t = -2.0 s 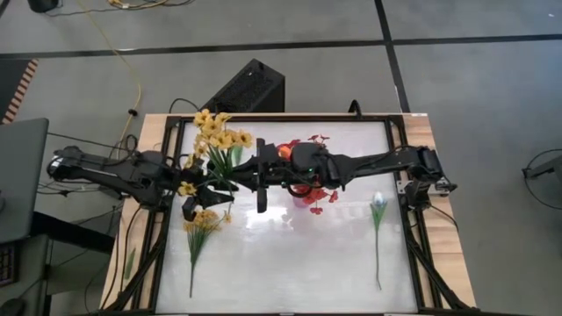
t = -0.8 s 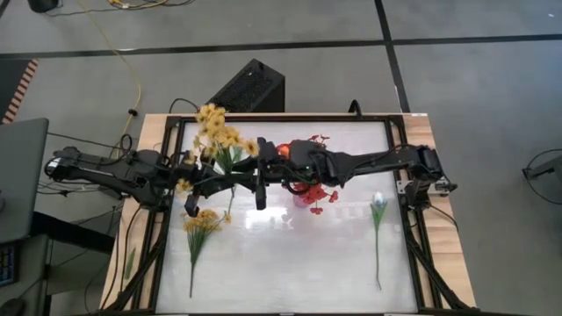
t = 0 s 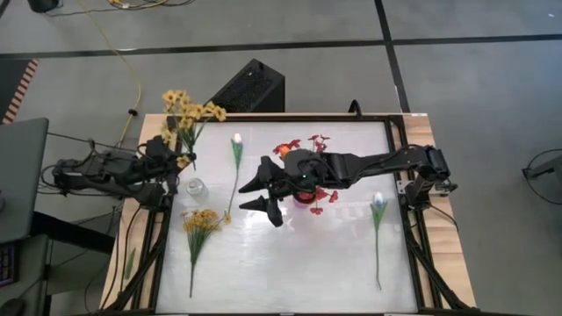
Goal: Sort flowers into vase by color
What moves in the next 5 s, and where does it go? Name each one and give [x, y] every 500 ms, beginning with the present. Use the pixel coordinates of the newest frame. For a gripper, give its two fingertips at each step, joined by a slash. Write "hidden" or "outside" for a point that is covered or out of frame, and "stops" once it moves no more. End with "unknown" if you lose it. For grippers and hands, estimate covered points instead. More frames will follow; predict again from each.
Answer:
yellow flower bunch: [187, 121] [183, 121] [190, 130] [185, 134] [184, 142] [195, 151] [203, 154] [202, 155] [201, 156] [199, 157] [195, 154]
robot's left gripper: [196, 156]/[196, 157] [196, 156]/[196, 156] [200, 163]/[200, 163] [198, 173]/[198, 173] [218, 184]/[218, 184] [227, 187]/[227, 187] [224, 187]/[220, 194] [217, 178]/[212, 189] [217, 167]/[213, 180] [216, 174]/[216, 174] [202, 173]/[202, 173]
robot's right gripper: [239, 207]/[239, 192] [240, 207]/[240, 193] [243, 209]/[243, 195] [221, 184]/[223, 172] [214, 181]/[216, 169] [215, 184]/[217, 173] [220, 184]/[220, 183] [221, 189]/[221, 188] [221, 189]/[221, 188] [221, 192]/[221, 188] [230, 199]/[229, 185]

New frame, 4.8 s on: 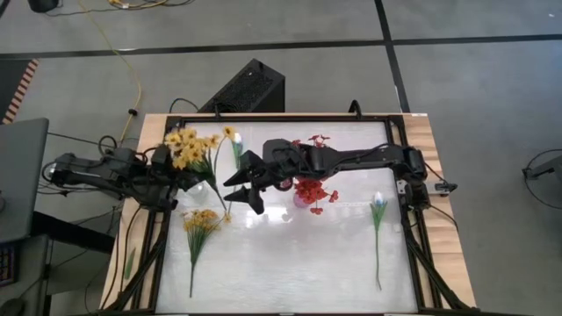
yellow flower bunch: [198, 157] [190, 149] [188, 144] [190, 146] [192, 156] [195, 168] [197, 177] stops
robot's left gripper: [210, 174]/[210, 174] [195, 167]/[195, 167] [195, 158]/[195, 158] [195, 156]/[195, 156] [198, 157]/[198, 157] [202, 172]/[203, 175] [184, 183]/[187, 190] [168, 216]/[172, 221] [172, 226]/[179, 233] [183, 244]/[192, 252] [191, 252]/[201, 259]
robot's right gripper: [223, 199]/[223, 185] [237, 204]/[235, 189] [239, 216]/[237, 199] [239, 216]/[237, 199] [240, 218]/[237, 201] [244, 224]/[241, 207] [244, 223]/[241, 206] [245, 224]/[242, 207] [255, 237]/[252, 219] [259, 238]/[255, 221] [259, 234]/[255, 217]

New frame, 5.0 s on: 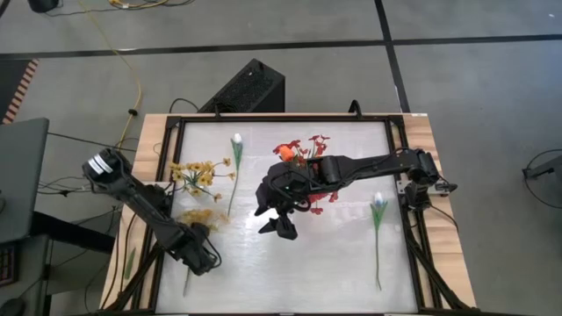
yellow flower bunch: [198, 236] [206, 246] [217, 222] [155, 133] [145, 105] [156, 118] [153, 115] [159, 122] [175, 136] stops
robot's left gripper: [191, 252]/[201, 259] [197, 264]/[197, 265] [218, 261]/[218, 261] [184, 142]/[184, 142] [168, 117]/[168, 117] [179, 131]/[179, 131] [166, 119]/[166, 119] [173, 144]/[173, 144] [189, 153]/[189, 153] [187, 148]/[187, 148] [194, 155]/[194, 155]

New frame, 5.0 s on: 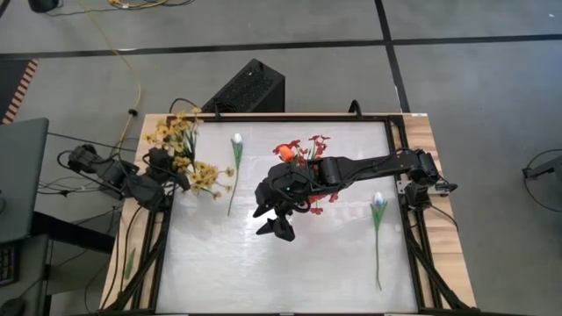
yellow flower bunch: [200, 178] [199, 186] [193, 199] stops
yellow flower bunch: [177, 140] [193, 146] [201, 151] [203, 153] [202, 154] [197, 155] [197, 158] [205, 155] [215, 138] [224, 125] [226, 133]
robot's left gripper: [194, 155]/[194, 155] [199, 166]/[201, 169] [203, 172]/[203, 173] [205, 175]/[205, 175] [205, 175]/[205, 176] [200, 177]/[200, 177] [200, 183]/[199, 185] [188, 175]/[187, 180] [179, 165]/[179, 169] [191, 165]/[190, 175] [217, 158]/[221, 176]
robot's right gripper: [257, 235]/[254, 219] [256, 234]/[254, 217] [256, 234]/[254, 218] [256, 234]/[254, 218] [229, 176]/[235, 163] [213, 170]/[218, 157] [203, 170]/[206, 162] [204, 169]/[204, 169] [202, 137]/[202, 137] [223, 131]/[223, 130] [221, 140]/[221, 139]

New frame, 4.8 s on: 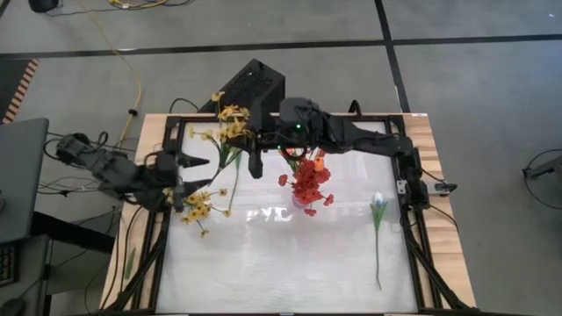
yellow flower bunch: [226, 133] [226, 134] [219, 131] [185, 115] [152, 100] [164, 120] [178, 132] [189, 142] [161, 126] [150, 124] [151, 128]
robot's left gripper: [210, 161]/[212, 178] [223, 159]/[228, 175] [227, 162]/[228, 166] [207, 135]/[207, 135] [166, 119]/[166, 119] [183, 146]/[183, 146] [188, 159]/[188, 159] [201, 171]/[201, 171] [176, 145]/[176, 145] [169, 153]/[169, 153] [168, 153]/[168, 153]
robot's right gripper: [221, 139]/[221, 138] [221, 142]/[221, 142] [221, 146]/[221, 143] [224, 156]/[225, 138] [258, 155]/[261, 137] [259, 181]/[261, 161] [258, 187]/[260, 167] [243, 209]/[245, 188] [223, 214]/[226, 194] [213, 215]/[215, 197] [273, 299]/[280, 279]

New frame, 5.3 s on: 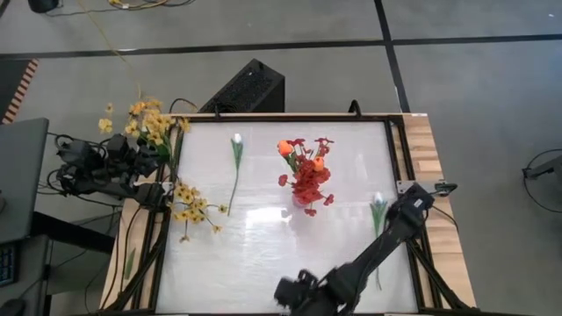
yellow flower bunch: [190, 205] [190, 205] [190, 205] [190, 205] [190, 205] [190, 204] [193, 195] [197, 181] stops
yellow flower bunch: [152, 129] [156, 133] [146, 128] [148, 129] [149, 120] [153, 117] [158, 118] [155, 116] [137, 123] [136, 139] [151, 153]
robot's left gripper: [170, 157]/[170, 157] [170, 162]/[170, 162] [163, 153]/[163, 153] [162, 153]/[162, 153] [164, 144]/[164, 144] [163, 140]/[163, 140] [175, 149]/[175, 149] [165, 134]/[165, 134] [161, 142]/[161, 142] [157, 179]/[157, 179] [171, 179]/[171, 179]
robot's right gripper: outside/[286, 303] outside/[240, 311] [208, 268]/[214, 253] [197, 239]/[197, 237] [195, 222]/[195, 222] [197, 221]/[197, 221] [200, 206]/[200, 205] [199, 203]/[199, 203] [192, 208]/[192, 208] [187, 201]/[189, 198] [181, 201]/[188, 187]

